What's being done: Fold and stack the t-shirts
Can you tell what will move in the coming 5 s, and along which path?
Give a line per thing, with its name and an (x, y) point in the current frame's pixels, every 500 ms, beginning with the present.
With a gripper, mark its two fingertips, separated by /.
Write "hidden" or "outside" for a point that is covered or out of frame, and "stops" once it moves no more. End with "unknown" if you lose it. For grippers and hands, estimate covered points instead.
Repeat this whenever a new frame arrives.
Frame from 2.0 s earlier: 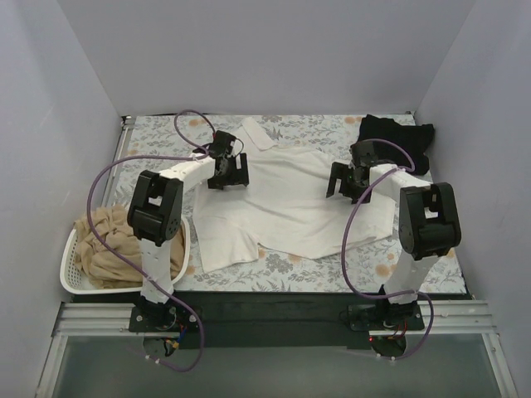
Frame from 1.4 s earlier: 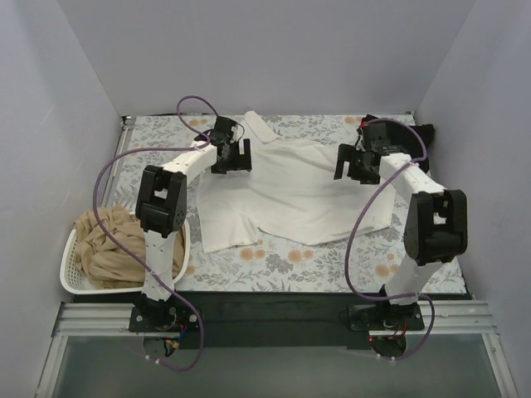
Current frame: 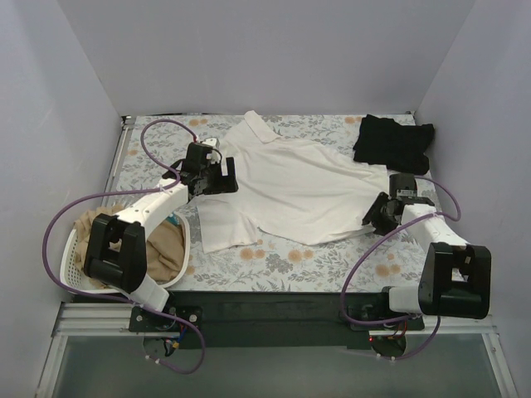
robot's left gripper: (213, 189)/(237, 187) (212, 190)/(237, 188) (217, 203)/(243, 202) (212, 239)/(237, 236) (211, 259)/(230, 256) (214, 261)/(229, 257) (221, 257)/(223, 257) (220, 240)/(222, 239) (206, 240)/(208, 239) (205, 237)/(207, 236) (224, 214)/(226, 213)
robot's right gripper: (364, 223)/(374, 230) (370, 227)/(370, 227) (380, 221)/(380, 221) (397, 222)/(397, 222) (398, 221)/(398, 221) (398, 220)/(398, 220) (398, 221)/(398, 221) (392, 221)/(392, 221) (389, 234)/(389, 234) (388, 242)/(388, 242) (389, 235)/(389, 235)

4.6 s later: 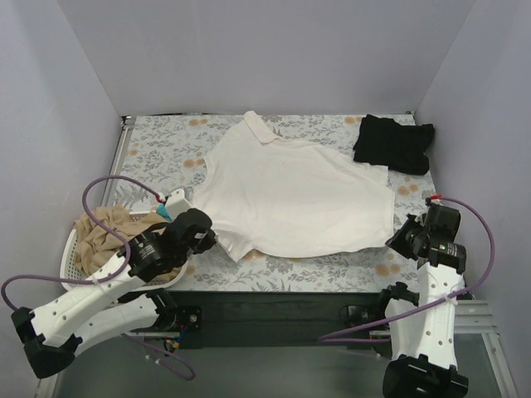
white t-shirt: (286, 195) (290, 190) (290, 185) (290, 182) stops
robot's left gripper: (212, 233)/(214, 232) (220, 206)/(222, 205) (223, 188)/(225, 187) (220, 177)/(222, 176) (217, 171)/(219, 170) (217, 161)/(228, 157) (204, 189)/(226, 180) (206, 200)/(228, 193) (206, 200)/(228, 192) (206, 201)/(228, 193) (210, 203)/(231, 197)
robot's right gripper: (388, 242)/(388, 242) (390, 229)/(390, 229) (391, 214)/(391, 214) (392, 206)/(392, 206) (390, 202)/(390, 202) (385, 196)/(391, 199) (385, 205)/(407, 218) (390, 222)/(405, 234) (388, 228)/(400, 237) (394, 231)/(394, 231) (396, 229)/(396, 229)

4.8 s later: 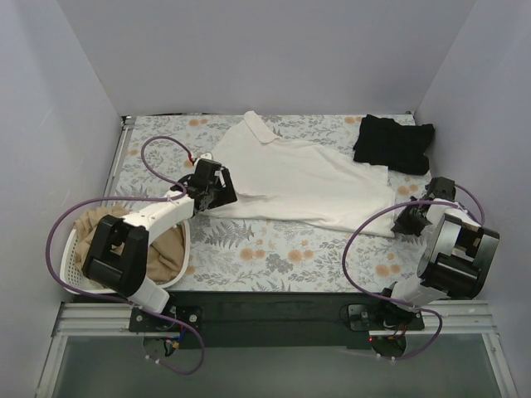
white t-shirt: (290, 180) (295, 181) (300, 183) stops
robot's left gripper: (211, 203)/(232, 197) (213, 209)/(234, 205) (210, 215)/(229, 211) (207, 216)/(224, 212) (214, 219)/(216, 218) (214, 205)/(216, 205) (212, 206)/(218, 206) (217, 188)/(240, 185) (241, 211)/(263, 207) (252, 210)/(273, 205) (268, 189)/(289, 186)
robot's right gripper: (394, 229)/(394, 229) (405, 232)/(405, 232) (412, 235)/(412, 235) (413, 235)/(413, 235) (413, 235)/(413, 235) (417, 233)/(417, 233) (418, 233)/(418, 233) (412, 216)/(427, 229) (402, 200)/(419, 212) (400, 196)/(418, 207) (399, 195)/(417, 205)

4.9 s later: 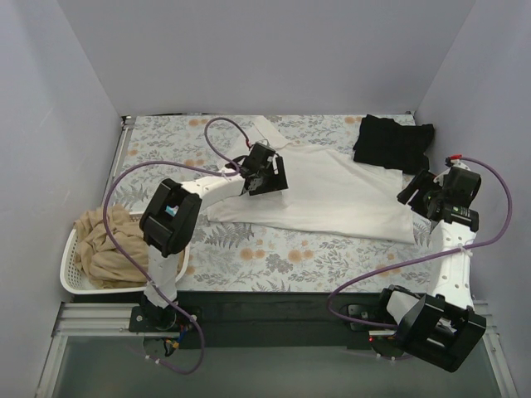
robot's left gripper: (265, 191)/(286, 187) (283, 186)/(304, 184) (249, 185)/(271, 182) (230, 204)/(249, 199) (228, 209)/(247, 204) (227, 212)/(245, 207) (225, 216)/(243, 211) (220, 221)/(239, 216) (220, 222)/(238, 217) (219, 215)/(239, 210) (238, 190)/(260, 186)
robot's right gripper: (400, 194)/(418, 205) (393, 194)/(411, 204) (327, 199)/(343, 202) (284, 183)/(296, 183) (274, 189)/(285, 188) (276, 193)/(284, 192) (278, 190)/(278, 190) (282, 185)/(282, 185) (290, 189)/(290, 189) (296, 181)/(308, 182) (327, 210)/(341, 210)

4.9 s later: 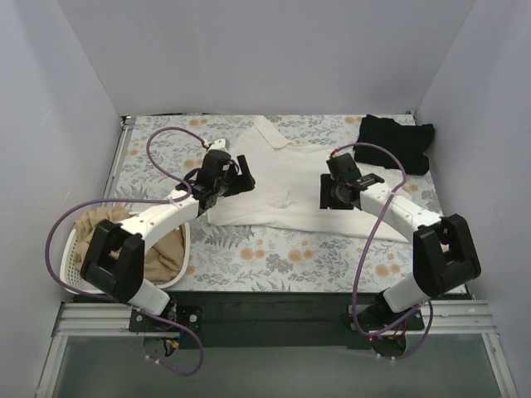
white t-shirt: (304, 184) (303, 188) (300, 198) (295, 206) (295, 206) (293, 214) (293, 224) stops
robot's left gripper: (234, 187)/(255, 182) (249, 208)/(270, 205) (238, 223)/(258, 218) (230, 233)/(251, 227) (235, 227)/(256, 222) (240, 245)/(260, 241) (238, 264)/(259, 259) (240, 202)/(265, 195) (222, 192)/(246, 185) (220, 192)/(243, 186) (219, 196)/(242, 190)
robot's right gripper: (323, 205)/(337, 206) (333, 221)/(346, 223) (334, 239)/(345, 243) (339, 244)/(352, 248) (348, 237)/(361, 241) (362, 242)/(373, 249) (372, 234)/(383, 242) (390, 181)/(402, 188) (391, 170)/(399, 174) (383, 171)/(390, 174) (382, 171)/(391, 174)

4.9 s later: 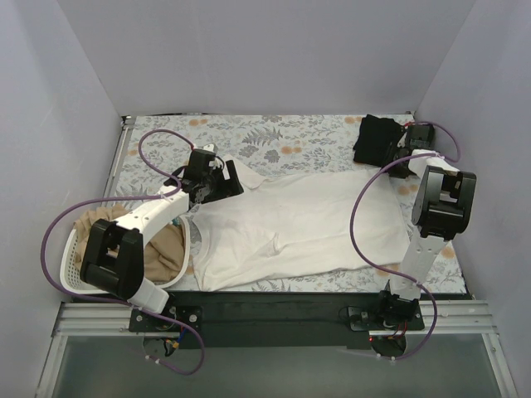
robot's left gripper: (219, 196)/(242, 190) (220, 196)/(243, 190) (218, 192)/(241, 186) (214, 172)/(232, 166) (216, 166)/(231, 163) (220, 162)/(227, 161) (222, 163)/(224, 162) (221, 161)/(223, 161) (224, 157)/(226, 157) (222, 172)/(223, 172) (221, 184)/(222, 183)
robot's right gripper: (381, 171)/(390, 174) (381, 169)/(389, 171) (384, 170)/(384, 170) (383, 168)/(383, 168) (380, 172)/(380, 172) (380, 171)/(380, 171) (379, 171)/(379, 171) (379, 171)/(379, 171) (383, 165)/(383, 165) (385, 170)/(385, 170) (393, 172)/(393, 172)

